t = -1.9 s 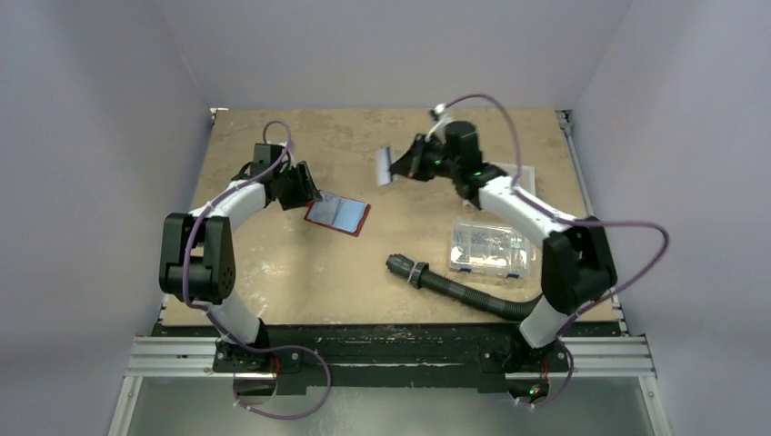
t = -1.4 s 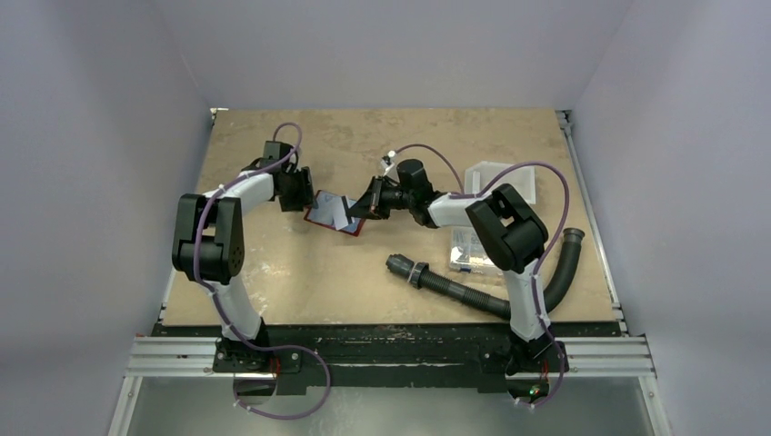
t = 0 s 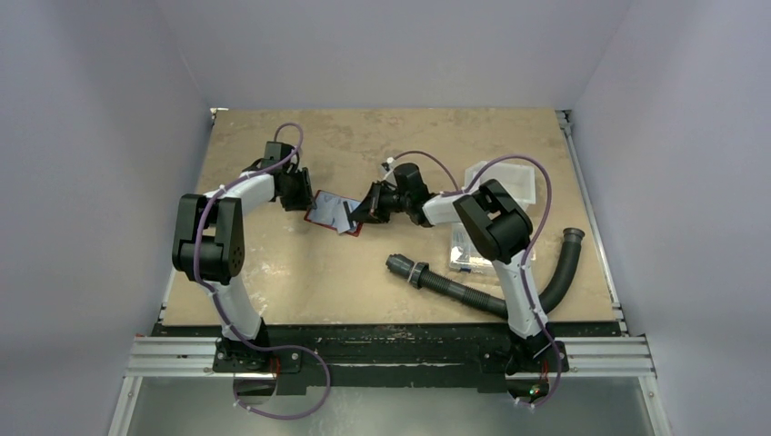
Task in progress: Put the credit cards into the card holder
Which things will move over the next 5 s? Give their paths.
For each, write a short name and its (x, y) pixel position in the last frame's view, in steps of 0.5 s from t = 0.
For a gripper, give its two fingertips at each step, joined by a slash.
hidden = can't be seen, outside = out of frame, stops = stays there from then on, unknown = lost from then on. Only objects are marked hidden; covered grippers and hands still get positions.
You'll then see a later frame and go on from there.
red card holder with clear sleeves: (335, 212) (336, 212) (337, 206) (336, 208) (337, 211) (330, 223) (323, 235) (326, 239) (328, 240) (329, 238) (335, 231)
white card with black stripe: (346, 217) (341, 210) (340, 202) (338, 204) (333, 209) (324, 222) (314, 234) (315, 240) (315, 241) (316, 241) (322, 235)
robot's left gripper: (308, 207)/(315, 206) (308, 208)/(315, 206) (309, 208)/(315, 206) (309, 208)/(315, 207) (310, 215)/(316, 214) (298, 232)/(305, 229) (298, 257)/(298, 257) stops
robot's right gripper: (349, 217)/(350, 218) (346, 210)/(347, 210) (346, 203)/(346, 203) (342, 205)/(342, 205) (340, 211)/(340, 211) (330, 224)/(331, 225) (322, 239)/(322, 239) (317, 238)/(325, 238) (324, 236)/(336, 232) (311, 248)/(326, 238) (326, 233)/(343, 224)

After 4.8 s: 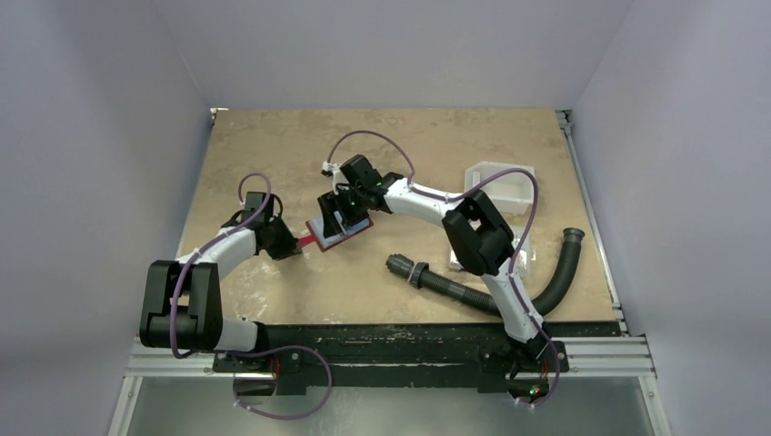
red card holder with clear sleeves: (339, 229) (328, 237) stops
white card with black stripe: hidden hidden hidden hidden hidden hidden hidden hidden hidden (446, 181) (384, 188)
robot's left gripper: (299, 251)/(299, 251) (299, 251)/(299, 251) (286, 251)/(288, 250) (300, 205)/(314, 199) (328, 207)/(342, 204) (330, 208)/(343, 205) (331, 209)/(344, 206) (331, 209)/(345, 206) (333, 209)/(346, 207) (338, 210)/(353, 208) (359, 200)/(367, 194)
robot's right gripper: (324, 235)/(341, 226) (311, 249)/(325, 237) (317, 230)/(334, 222) (435, 154)/(466, 154) (462, 181)/(487, 189) (465, 177)/(480, 185) (470, 180)/(474, 182) (476, 181)/(477, 181) (485, 174)/(485, 174) (476, 163)/(476, 164) (385, 187)/(386, 187)

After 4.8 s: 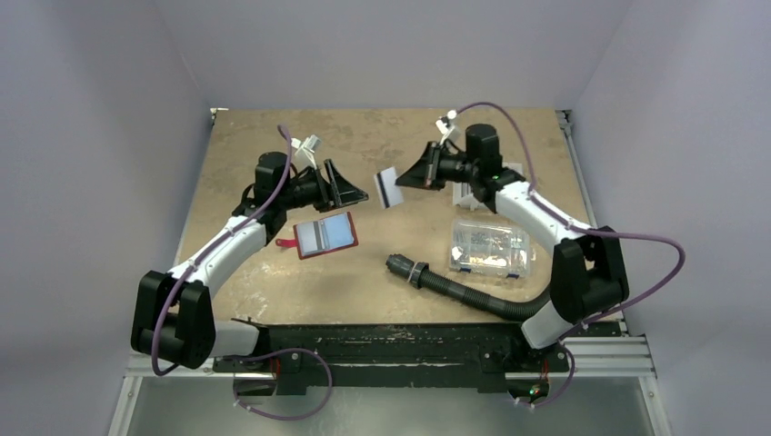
white card with black stripe: (388, 188) (375, 189) (357, 197) (331, 226) (321, 238) (321, 237) (321, 237) (323, 235) stops
robot's left gripper: (357, 200)/(367, 196) (360, 197)/(365, 192) (341, 195)/(341, 195) (318, 234)/(318, 234) (316, 244)/(316, 244) (317, 243)/(317, 243) (317, 240)/(317, 240) (319, 239)/(319, 239) (320, 238)/(320, 238) (320, 235)/(320, 235) (321, 231)/(321, 231)
robot's right gripper: (399, 179)/(400, 179) (382, 183)/(382, 183) (371, 192)/(376, 197) (339, 236)/(339, 236) (348, 234)/(348, 234) stops

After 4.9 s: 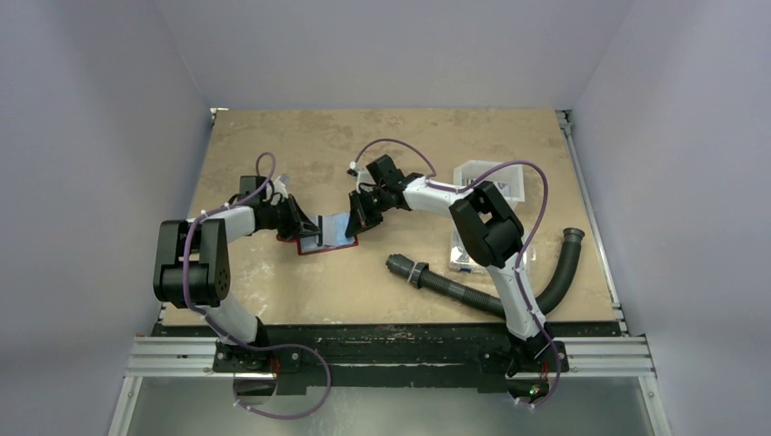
robot's left gripper: (321, 231)/(321, 231) (322, 233)/(322, 233) (325, 233)/(326, 233) (322, 235)/(332, 232) (335, 235)/(346, 232) (325, 231)/(339, 228) (333, 229)/(348, 225) (334, 227)/(345, 224) (341, 227)/(342, 226) (335, 234)/(335, 234) (333, 235)/(333, 235)
robot's right gripper: (348, 234)/(348, 234) (347, 234)/(347, 234) (348, 234)/(348, 234) (355, 225)/(357, 224) (353, 226)/(353, 226) (353, 226)/(353, 226) (354, 225)/(354, 225) (357, 225)/(359, 225) (356, 223)/(360, 223) (347, 223)/(352, 223) (348, 231)/(354, 231)

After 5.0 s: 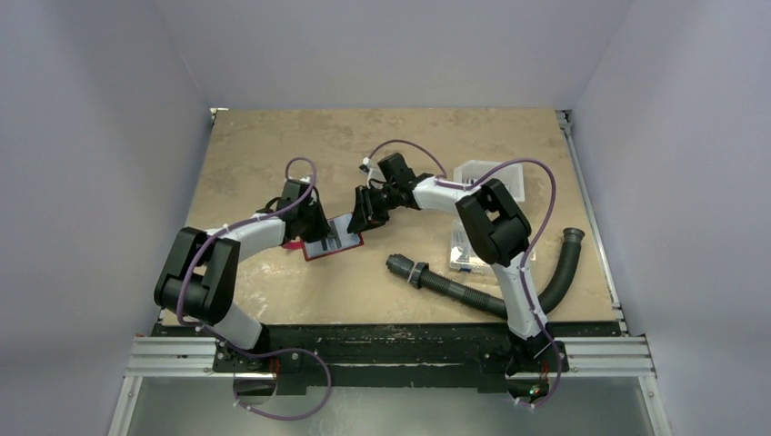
robot's left gripper: (333, 235)/(333, 235) (333, 235)/(333, 235) (326, 232)/(326, 232) (290, 194)/(294, 193) (300, 195)/(304, 194) (304, 246)/(304, 246) (301, 238)/(305, 236) (332, 217)/(345, 213) (344, 215)/(357, 213) stops
robot's right gripper: (348, 231)/(354, 231) (344, 232)/(349, 233) (335, 235)/(341, 235) (306, 241)/(314, 241) (326, 218)/(337, 218) (337, 227)/(342, 228) (379, 194)/(390, 195) (467, 172)/(494, 179) (474, 191)/(504, 195) (479, 186)/(490, 187) (480, 184)/(480, 184)

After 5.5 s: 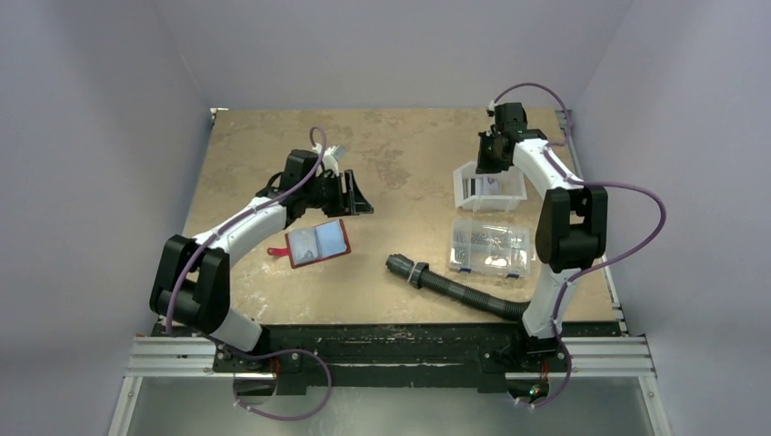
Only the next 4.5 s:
white plastic card bin: (489, 185) (479, 187) (465, 189) (460, 190) stops
robot's left gripper: (361, 211)/(373, 210) (395, 207)/(405, 204) (413, 205)/(421, 199) (418, 208)/(425, 203) stops
robot's right gripper: (478, 170)/(478, 170) (476, 181)/(493, 183) (449, 187)/(465, 186) (439, 188)/(463, 185) (440, 189)/(462, 184) (452, 183)/(468, 179) (440, 184)/(463, 177) (445, 187)/(455, 183) (452, 181)/(456, 180) (462, 175)/(464, 174)

